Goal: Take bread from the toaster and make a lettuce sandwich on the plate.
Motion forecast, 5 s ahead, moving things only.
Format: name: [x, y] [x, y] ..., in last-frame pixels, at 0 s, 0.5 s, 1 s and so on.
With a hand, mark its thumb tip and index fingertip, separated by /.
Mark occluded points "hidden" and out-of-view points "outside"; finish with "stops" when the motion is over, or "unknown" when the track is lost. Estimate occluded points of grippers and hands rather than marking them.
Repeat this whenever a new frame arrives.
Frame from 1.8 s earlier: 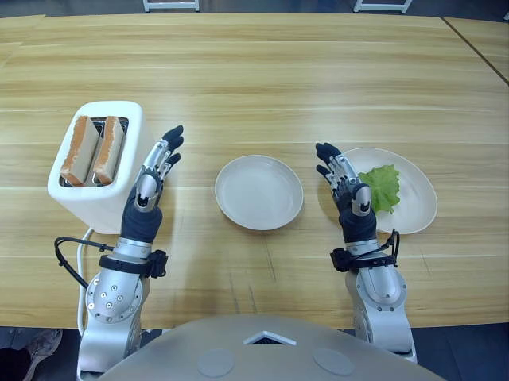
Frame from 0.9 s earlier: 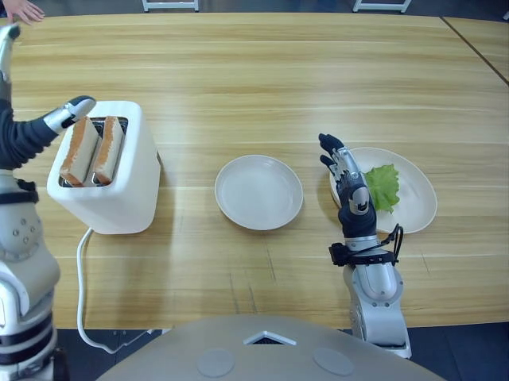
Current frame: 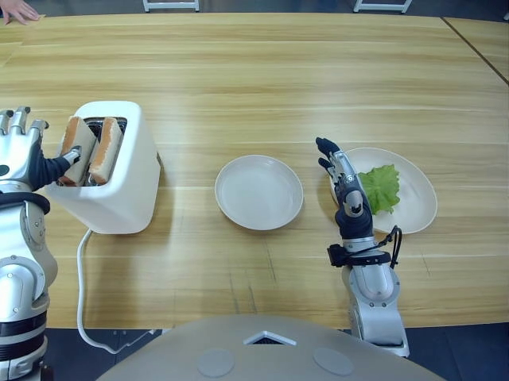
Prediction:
white bread slice: [80, 157] [80, 157] [72, 144] [45, 119] [52, 62] [166, 129] [257, 184] [262, 193] [268, 203] [270, 206] [270, 206]
green lettuce leaf: [375, 188] [375, 188] [375, 188] [375, 188] [375, 188] [375, 188] [371, 186] [355, 176] [338, 167] [310, 170] [274, 182]
small round plate: [259, 192] [259, 192] [259, 192] [259, 192] [259, 192] [259, 192] [260, 193] [264, 199] [269, 206] stops
left robot hand: [80, 149]/[47, 124] [84, 154]/[71, 138] [68, 131]/[53, 117] [40, 100]/[22, 86] [29, 33]/[6, 10] [155, 105]/[142, 89] [258, 162]/[253, 147] [270, 162]/[264, 123] [283, 163]/[274, 99] [226, 156]/[204, 92] [124, 146]/[81, 98]
right robot hand: [355, 210]/[321, 140] [357, 210]/[321, 140] [356, 198]/[330, 131] [352, 191]/[331, 128] [335, 187]/[344, 129] [356, 193]/[363, 154] [371, 196]/[376, 173] [356, 185]/[357, 163] [341, 175]/[339, 154] [314, 181]/[310, 163] [279, 197]/[273, 184]

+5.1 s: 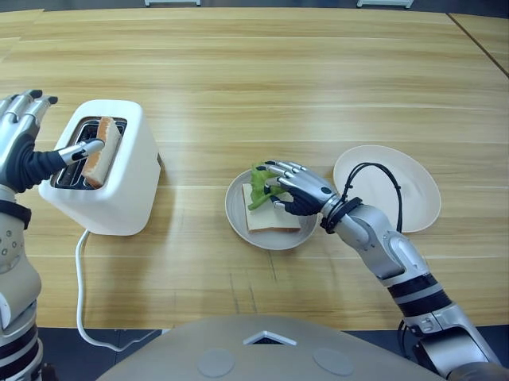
white bread slice: [104, 157] [104, 157] [103, 157] [102, 153] [76, 113] [73, 96] [92, 89] [116, 91] [150, 111] [203, 145] [277, 197]
green lettuce leaf: [267, 185] [269, 187] [270, 189] [263, 175] [261, 175] [260, 172] [261, 186] [266, 200] [272, 204] stops
left robot hand: [103, 144]/[56, 99] [103, 148]/[69, 115] [103, 153]/[82, 131] [103, 146]/[87, 131] [72, 94]/[54, 85] [68, 78]/[49, 67] [87, 69]/[70, 59] [112, 71]/[96, 60] [147, 94]/[133, 82] [203, 127]/[192, 115] [275, 169]/[268, 162]
right robot hand: [272, 201]/[266, 188] [271, 200]/[263, 179] [269, 198]/[260, 169] [286, 176]/[279, 137] [275, 200]/[278, 155] [275, 190]/[274, 172] [282, 200]/[278, 183] [290, 212]/[286, 196] [293, 215]/[292, 189] [306, 206]/[302, 157] [339, 237]/[289, 175]

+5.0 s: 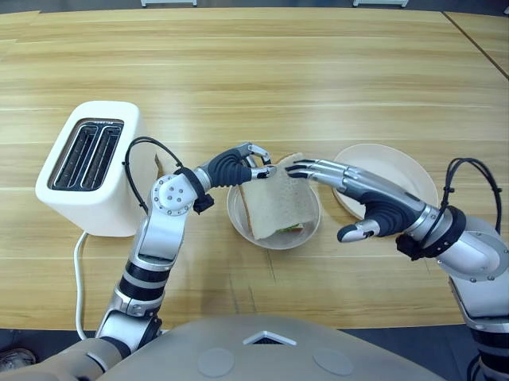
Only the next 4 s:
white bread slice: [274, 208] [274, 208] [274, 208] [272, 211] [246, 208] [233, 204] [240, 200] [244, 187] [239, 134]
white bread slice: [277, 197] [279, 193] [278, 196] [272, 203] [242, 200] [228, 193] [236, 189] [241, 176] [235, 126]
green lettuce leaf: [274, 205] [274, 205] [274, 206] [272, 211] [247, 209] [235, 203] [243, 199] [248, 185] [242, 131]
small round plate: [274, 208] [274, 208] [275, 209] [274, 212] [249, 208] [235, 203] [241, 200] [244, 187] [240, 133]
left robot hand: [275, 169]/[268, 162] [286, 168]/[280, 160] [281, 171]/[274, 164] [269, 180]/[260, 169] [293, 150]/[279, 86] [291, 161]/[278, 84] [256, 217]/[250, 175] [229, 248]/[228, 235] [235, 179]/[228, 165]
right robot hand: [339, 237]/[289, 175] [318, 257]/[281, 209] [300, 250]/[274, 202] [283, 253]/[263, 210] [244, 247]/[231, 207] [232, 247]/[224, 214] [247, 255]/[241, 234] [259, 248]/[255, 235] [257, 177]/[255, 163]

